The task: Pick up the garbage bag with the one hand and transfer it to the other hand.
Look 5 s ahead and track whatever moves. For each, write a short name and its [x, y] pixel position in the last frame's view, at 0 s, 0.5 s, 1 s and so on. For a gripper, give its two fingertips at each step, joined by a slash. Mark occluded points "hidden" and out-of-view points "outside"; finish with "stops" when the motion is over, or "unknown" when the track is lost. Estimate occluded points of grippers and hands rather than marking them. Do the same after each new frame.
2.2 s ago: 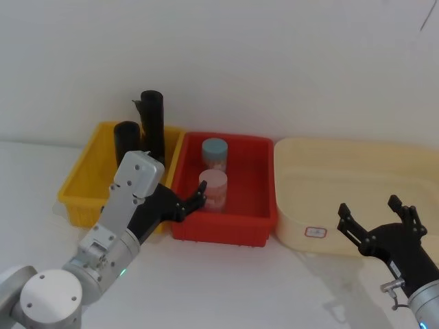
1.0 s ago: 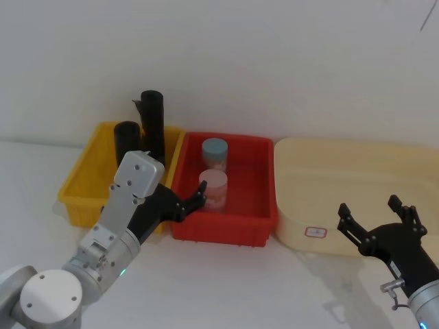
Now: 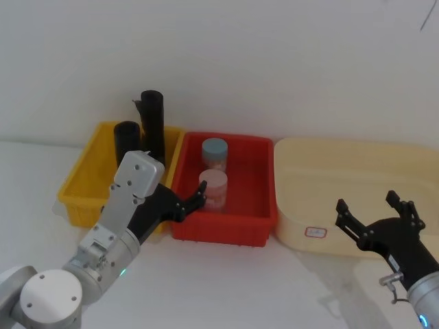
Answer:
robot's right gripper: [340, 200]/[388, 190] [319, 190]/[365, 180] [274, 165]/[317, 153] [241, 151]/[282, 137] [228, 148]/[267, 133] [223, 149]/[260, 135] [210, 154]/[245, 142] [200, 165]/[233, 153] [197, 178]/[228, 163] [200, 182]/[231, 167] [197, 183]/[228, 168]

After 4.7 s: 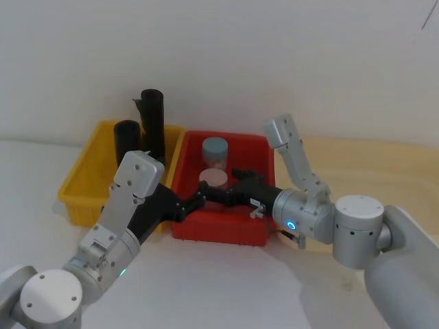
clear jar with pink lid: [213, 191] [213, 191] [213, 191] [213, 191] [224, 171] [274, 147] [324, 130] [345, 158] [309, 215] [310, 219] [310, 219]
robot's left gripper: [165, 162]/[205, 188] [165, 162]/[205, 188] [165, 162]/[205, 188] [165, 162]/[205, 188] [165, 162]/[205, 188] [165, 162]/[205, 188] [165, 162]/[205, 188] [165, 162]/[205, 188] [159, 154]/[200, 179] [117, 130]/[161, 152] [84, 140]/[127, 160]
robot's right gripper: [199, 183]/[230, 168] [196, 183]/[227, 168] [198, 181]/[221, 170] [199, 180]/[219, 170] [213, 157]/[235, 148] [257, 122]/[283, 116] [318, 111]/[347, 109] [345, 132]/[374, 133] [335, 149]/[376, 151] [334, 155]/[374, 156] [334, 156]/[373, 158]

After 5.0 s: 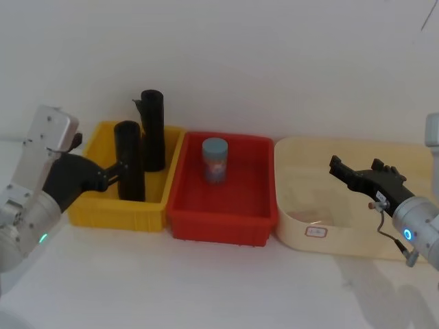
robot's left gripper: [84, 140]/[127, 160] [89, 151]/[128, 170] [105, 158]/[140, 178] [111, 161]/[144, 179] [123, 154]/[155, 171] [134, 151]/[160, 165] [142, 153]/[157, 161] stops

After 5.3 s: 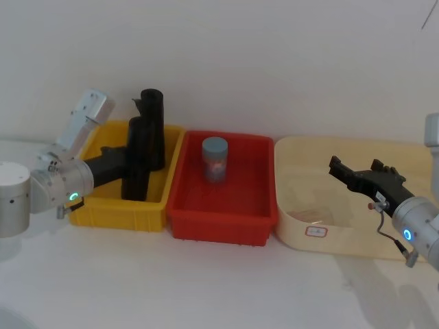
black garbage bag roll: [138, 159] [140, 137] [148, 103] [177, 86] [219, 75] [244, 82] [252, 92] [254, 95] stops
robot's left gripper: [144, 153]/[156, 159] [150, 128]/[161, 136] [161, 96]/[170, 107] [193, 80]/[200, 91] [239, 65]/[245, 75] [264, 77]/[269, 88] [269, 87]/[274, 98] [271, 90]/[276, 101] stops
robot's right gripper: [333, 157]/[373, 158] [333, 157]/[373, 158] [333, 155]/[373, 157] [335, 123]/[376, 123] [332, 69]/[374, 66] [315, 50]/[361, 37] [286, 64]/[329, 38] [267, 64]/[305, 39] [252, 59]/[286, 39] [238, 61]/[270, 41] [229, 62]/[259, 42]

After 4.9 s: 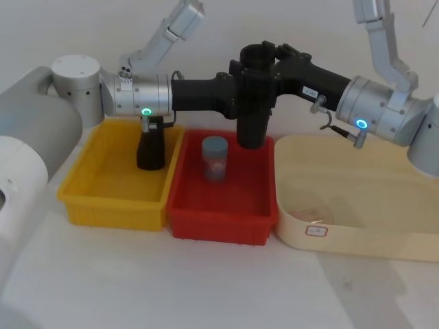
black garbage bag roll: [254, 97] [254, 97] [254, 97] [254, 97] [254, 97] [254, 96] [263, 95] [291, 91] [319, 119] [321, 163] [316, 161]
robot's left gripper: [271, 91]/[276, 102] [271, 91]/[276, 102] [271, 91]/[276, 102] [271, 91]/[276, 102] [271, 91]/[276, 102] [270, 88]/[279, 106] [267, 83]/[280, 111] stops
robot's right gripper: [230, 61]/[261, 42] [221, 63]/[251, 43] [219, 61]/[245, 43] [223, 57]/[239, 46] [223, 57]/[239, 46] [223, 57]/[238, 46] [229, 55]/[246, 44] [259, 52]/[278, 41] [301, 49]/[323, 39] [335, 52]/[376, 41] [348, 54]/[391, 44]

